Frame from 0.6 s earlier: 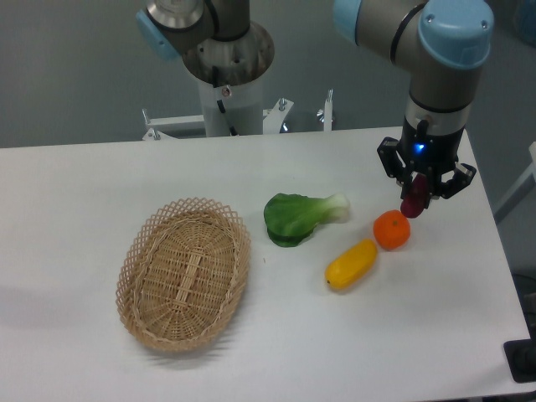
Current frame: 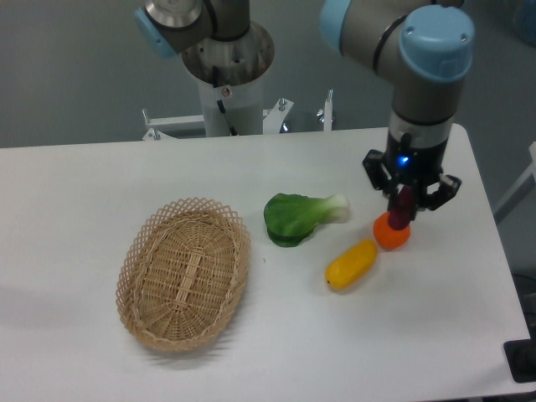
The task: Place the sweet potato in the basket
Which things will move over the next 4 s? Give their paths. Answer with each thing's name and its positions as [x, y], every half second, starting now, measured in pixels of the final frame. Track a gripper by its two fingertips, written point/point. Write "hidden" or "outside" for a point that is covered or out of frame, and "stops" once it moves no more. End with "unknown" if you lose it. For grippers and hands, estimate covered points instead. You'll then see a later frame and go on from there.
purple sweet potato: [404, 207] [322, 237] [242, 263] [185, 273] [180, 270] [181, 274] stops
gripper: [415, 211]/[399, 205] [353, 242]/[336, 237] [250, 267]/[233, 264] [194, 279]/[179, 275] [184, 284]/[171, 277] [187, 283]/[168, 273] [201, 293]/[162, 277] [270, 299]/[221, 290] [375, 253]/[323, 241]

